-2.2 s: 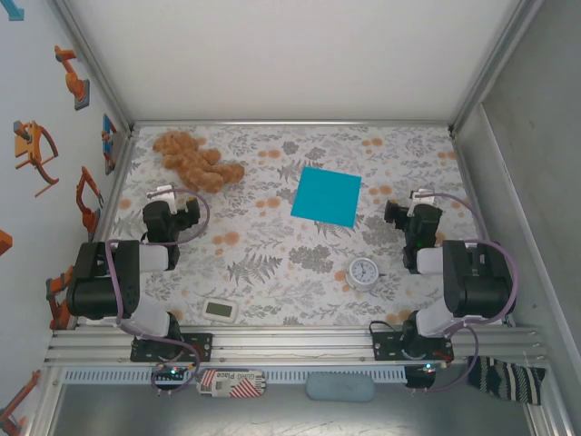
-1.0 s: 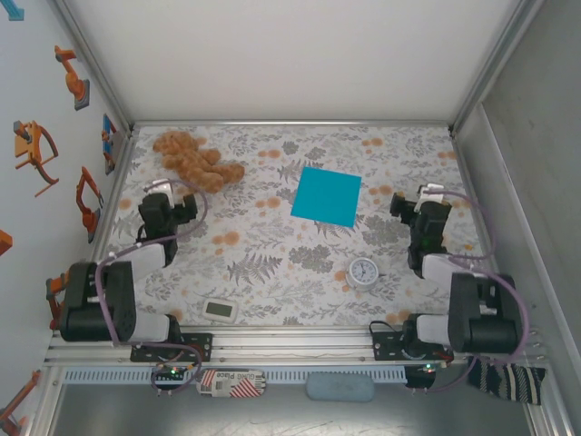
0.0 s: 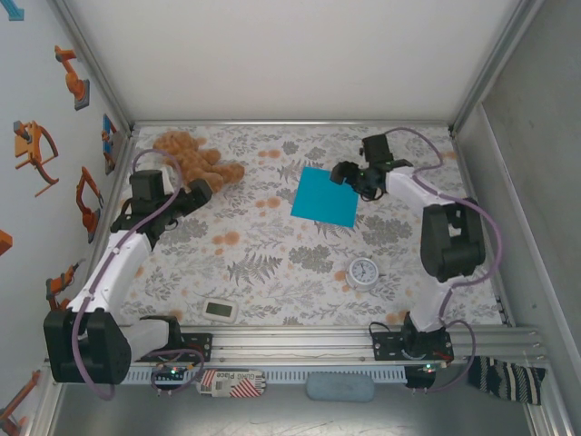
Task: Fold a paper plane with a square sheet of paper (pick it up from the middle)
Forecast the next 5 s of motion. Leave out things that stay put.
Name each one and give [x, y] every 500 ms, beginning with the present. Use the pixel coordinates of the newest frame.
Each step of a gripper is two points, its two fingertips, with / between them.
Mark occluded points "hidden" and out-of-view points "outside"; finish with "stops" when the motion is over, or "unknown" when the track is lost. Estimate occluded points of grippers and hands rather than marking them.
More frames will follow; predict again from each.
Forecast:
blue square paper sheet: [326, 196] [311, 212] [297, 227] [287, 236] [287, 237] [286, 238] [282, 235] [278, 232] [275, 230] [273, 231] [268, 216]
robot's left gripper: [181, 202]/[206, 190] [196, 205]/[220, 193] [214, 208]/[237, 196] [230, 218]/[254, 205] [252, 232]/[275, 220] [255, 233]/[276, 220] [256, 232]/[278, 218] [256, 233]/[278, 220] [255, 233]/[280, 223] [256, 238]/[273, 233] [261, 220]/[270, 218]
robot's right gripper: [335, 178]/[356, 189] [322, 180]/[342, 189] [301, 200]/[322, 204] [280, 217]/[300, 222] [301, 221]/[315, 225] [300, 226]/[314, 229] [297, 224]/[310, 228] [286, 222]/[295, 226] [282, 223]/[290, 227] [282, 223]/[290, 226] [301, 200]/[309, 206]

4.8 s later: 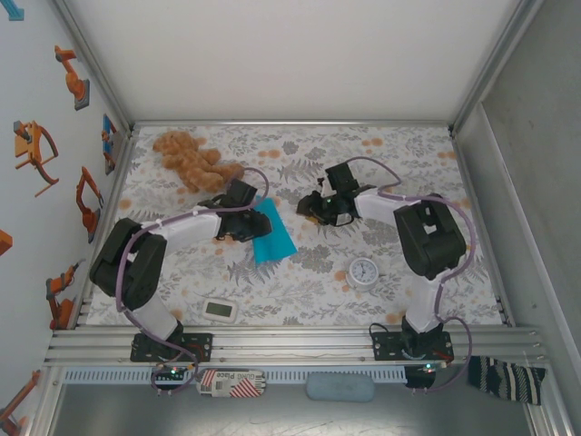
blue square paper sheet: [271, 232] [264, 193] [263, 178] [268, 175] [266, 178] [267, 180] [269, 178] [285, 174] [321, 168] [288, 198] [281, 211]
robot's left gripper: [258, 232]/[268, 230] [259, 195]/[266, 193] [262, 177]/[267, 174] [265, 176]/[269, 172] [260, 181]/[264, 178] [259, 185]/[263, 182] [258, 184]/[263, 180] [225, 186]/[246, 173] [217, 193]/[238, 180] [234, 205]/[255, 190] [247, 222]/[270, 208]
robot's right gripper: [297, 212]/[305, 217] [296, 187]/[307, 197] [285, 159]/[294, 170] [276, 156]/[281, 165] [278, 164]/[283, 170] [280, 166]/[282, 170] [281, 169]/[281, 169] [310, 151]/[310, 151] [325, 157]/[325, 157] [290, 184]/[290, 184] [291, 200]/[291, 200]

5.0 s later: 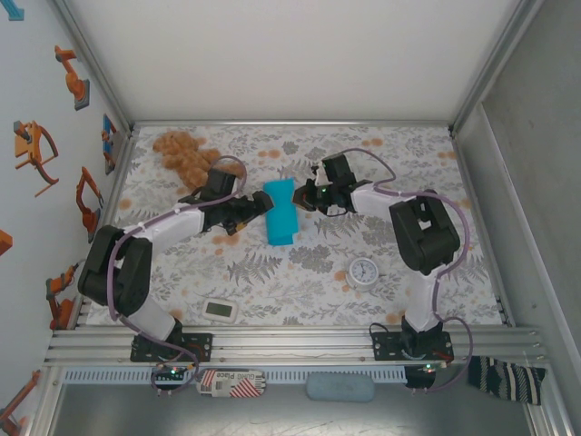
robot's left gripper: [248, 222]/[271, 208] [257, 220]/[277, 211] [258, 218]/[275, 210] [259, 219]/[271, 214] [257, 220]/[268, 216] [258, 220]/[267, 217] [257, 221]/[266, 218] [259, 221]/[268, 218] [259, 220]/[268, 217] [259, 219]/[272, 215] [263, 219]/[273, 215]
robot's right gripper: [291, 201]/[291, 201] [285, 203]/[285, 203] [285, 206]/[285, 206] [286, 207]/[286, 207] [296, 193]/[307, 199] [299, 201]/[311, 206] [297, 205]/[309, 210] [290, 212]/[295, 215] [283, 207]/[285, 208] [281, 212]/[283, 213] [282, 212]/[284, 213]

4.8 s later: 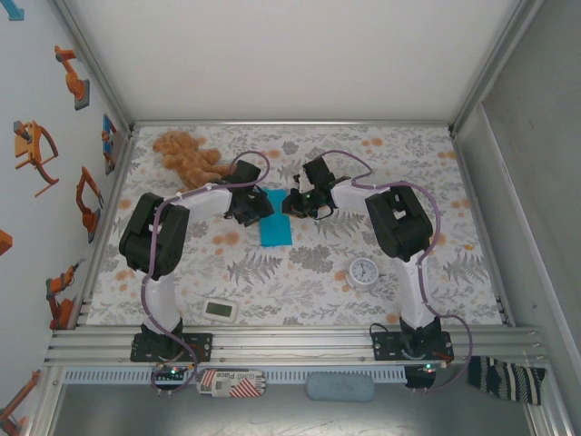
blue square paper sheet: [275, 217] [281, 218] [292, 230] [291, 228] [290, 227] stops
robot's left gripper: [260, 219]/[271, 215] [269, 219]/[276, 217] [283, 229]/[289, 227] [280, 228]/[289, 226] [270, 232]/[289, 229] [273, 232]/[284, 229] [269, 233]/[280, 229] stops
robot's right gripper: [281, 212]/[283, 213] [288, 209]/[290, 210] [304, 210]/[306, 211] [302, 218]/[304, 219] [301, 218]/[303, 219] [298, 212]/[302, 213] [301, 208]/[305, 210] [302, 210]/[305, 211] [302, 210]/[306, 212] [303, 210]/[306, 212] [298, 209]/[301, 211]

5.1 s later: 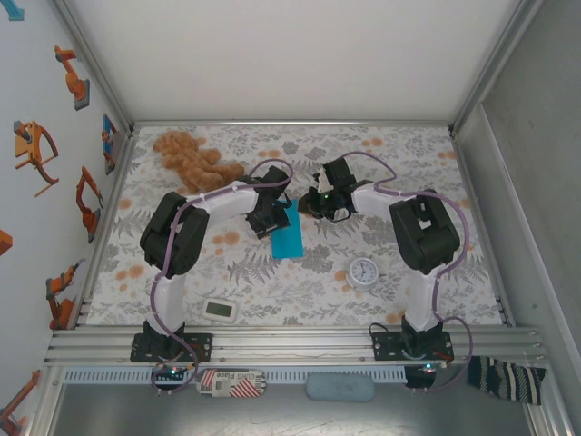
robot's left gripper: [269, 236]/[283, 231] [269, 236]/[283, 231] [269, 236]/[283, 230] [264, 220]/[280, 215] [286, 213]/[292, 211] [289, 225]/[293, 223] [285, 227]/[289, 226] [260, 232]/[264, 231] [280, 219]/[283, 218] [275, 226]/[278, 225] [260, 218]/[264, 217]
robot's right gripper: [297, 210]/[300, 211] [295, 218]/[295, 219] [295, 223]/[295, 223] stops

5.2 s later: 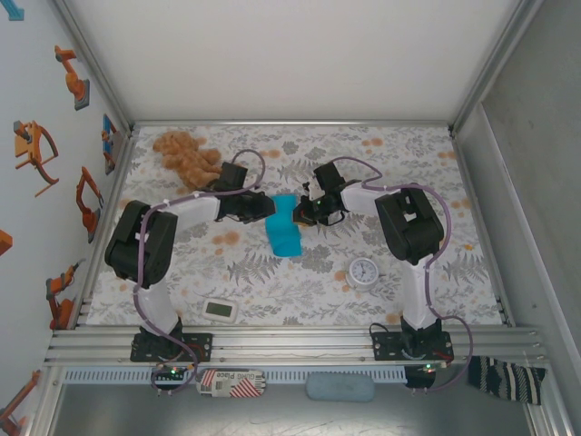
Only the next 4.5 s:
robot's left gripper: [272, 213]/[276, 212] [274, 217]/[277, 215] [263, 204]/[267, 203] [276, 211]/[279, 210] [263, 198]/[267, 197] [268, 200]/[272, 199] [280, 227]/[282, 226] [278, 232]/[279, 232] [264, 241]/[266, 240] [281, 233]/[283, 232]

